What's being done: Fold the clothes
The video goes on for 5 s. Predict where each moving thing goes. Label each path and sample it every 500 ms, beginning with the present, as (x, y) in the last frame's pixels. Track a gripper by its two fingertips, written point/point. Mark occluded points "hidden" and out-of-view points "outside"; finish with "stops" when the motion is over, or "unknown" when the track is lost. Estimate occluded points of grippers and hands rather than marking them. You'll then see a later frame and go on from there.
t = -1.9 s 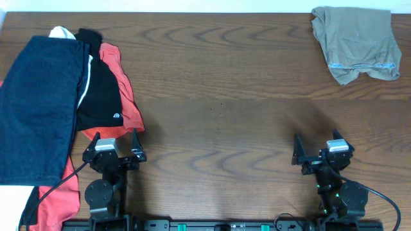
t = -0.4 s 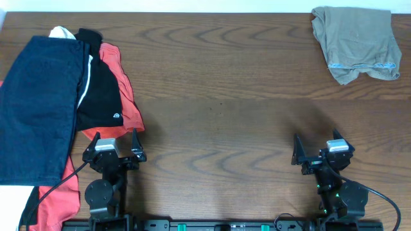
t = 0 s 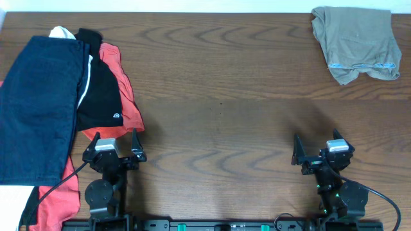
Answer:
left gripper: (98, 132)/(135, 128) (98, 132)/(135, 128) (98, 132)/(135, 128) (98, 131)/(135, 128) (89, 105)/(125, 103) (69, 65)/(103, 64) (46, 67)/(75, 68) (57, 79)/(82, 79) (60, 80)/(80, 80) (64, 79)/(75, 79) (63, 71)/(67, 71)
right gripper: (296, 133)/(335, 130) (296, 133)/(335, 130) (296, 133)/(335, 130) (293, 134)/(332, 128) (291, 127)/(325, 120) (286, 114)/(310, 109) (272, 111)/(288, 108) stops

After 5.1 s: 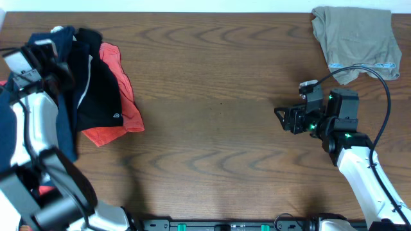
navy blue shorts: (39, 103) (110, 103) (228, 123) (236, 132) (236, 132) (237, 133) (241, 135) (256, 142) (260, 148) stops
left gripper: (59, 65)/(64, 65) (158, 45)/(162, 47) (279, 81)/(282, 84) (241, 57)/(259, 71) (200, 51)/(221, 58) (210, 61)/(223, 67) (233, 73)/(238, 76) (261, 85)/(267, 90) (249, 80)/(266, 94) (157, 78)/(184, 83) (157, 106)/(180, 110)
right gripper: (275, 109)/(290, 107) (316, 89)/(338, 86) (366, 97)/(395, 103) (358, 97)/(388, 102) (340, 97)/(369, 100) (334, 99)/(361, 102) (331, 102)/(358, 105) (329, 105)/(356, 107) stops

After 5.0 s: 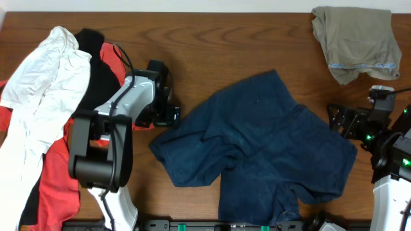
navy blue shorts: (260, 148) (260, 148) (259, 146) (258, 144) (243, 128) (227, 110) (222, 104) (222, 104) (222, 104) (220, 104) (218, 104)
left gripper: (157, 106)/(180, 110) (166, 118)/(182, 122) (173, 121)/(183, 125) (174, 111)/(180, 114) (177, 74)/(180, 76) (182, 40)/(186, 41) (169, 38)/(188, 41) (149, 59)/(175, 61) (144, 101)/(171, 103) (147, 116)/(167, 117) (150, 123)/(163, 125)
right gripper: (328, 105)/(355, 108) (327, 105)/(354, 107) (327, 105)/(353, 107) (327, 105)/(353, 107) (324, 102)/(350, 104) (319, 96)/(343, 98) (315, 91)/(338, 93) (301, 106)/(315, 100) (293, 123)/(301, 113) (291, 126)/(296, 118) (289, 128)/(293, 122)

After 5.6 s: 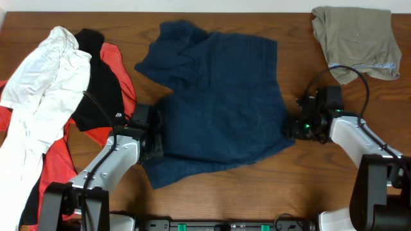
navy blue shorts: (215, 104) (220, 109) (243, 126) (247, 130) (247, 130) (246, 130) (237, 131) (232, 133) stops
left gripper: (154, 132)/(159, 133) (155, 117)/(163, 118) (152, 78)/(176, 81) (162, 78)/(183, 80) (171, 85)/(183, 88) (173, 92)/(177, 93) (158, 95)/(162, 96) (141, 93)/(154, 94) (140, 102)/(162, 105) (166, 126)/(179, 130) (177, 118)/(182, 119)
right gripper: (286, 131)/(288, 127) (286, 140)/(289, 134) (306, 146)/(314, 130) (306, 142)/(315, 125) (304, 139)/(312, 123) (303, 138)/(311, 123) (303, 136)/(310, 121) (303, 136)/(310, 119) (306, 140)/(310, 120) stops

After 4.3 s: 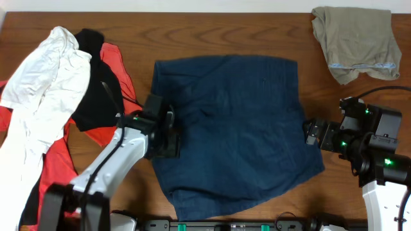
navy blue shorts: (232, 133) (232, 131) (228, 124) (228, 124) (228, 124) (229, 124) (229, 123) (230, 120) (231, 117) (231, 113) (230, 110)
left gripper: (162, 130)/(179, 135) (173, 121)/(181, 124) (168, 107)/(172, 108) (144, 92)/(167, 96) (145, 154)/(166, 162) (156, 167)/(170, 172) (167, 180)/(174, 183) (168, 169)/(173, 171) (165, 153)/(170, 155) (163, 139)/(167, 140) (162, 134)/(166, 136)
right gripper: (306, 141)/(310, 121) (306, 139)/(310, 120) (304, 132)/(309, 114) (307, 141)/(315, 122) (314, 144)/(329, 125) (313, 143)/(329, 124) (313, 142)/(329, 123) (305, 150)/(318, 136) (295, 161)/(303, 153) (288, 169)/(291, 165) (291, 165)/(293, 161)

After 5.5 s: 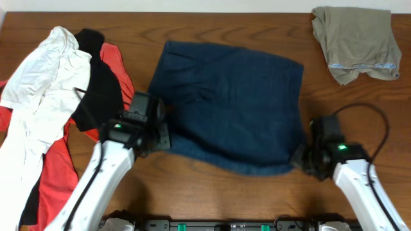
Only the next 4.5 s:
navy blue shorts: (230, 108) (240, 103) (242, 106) (244, 104) (248, 98) (250, 96) stops
left gripper: (161, 130)/(165, 131) (147, 115)/(151, 116) (149, 105)/(153, 106) (176, 70)/(181, 71) (191, 58)/(195, 60) (190, 50)/(204, 51) (175, 46)/(200, 49) (169, 45)/(195, 47) (168, 51)/(194, 54) (168, 53)/(194, 55)
right gripper: (293, 160)/(295, 157) (315, 145)/(318, 141) (316, 141)/(319, 138) (316, 119)/(318, 115) (315, 105)/(318, 101) (318, 101)/(326, 88) (319, 110)/(329, 92) (323, 94)/(334, 75) (313, 114)/(322, 95) (309, 120)/(318, 103)

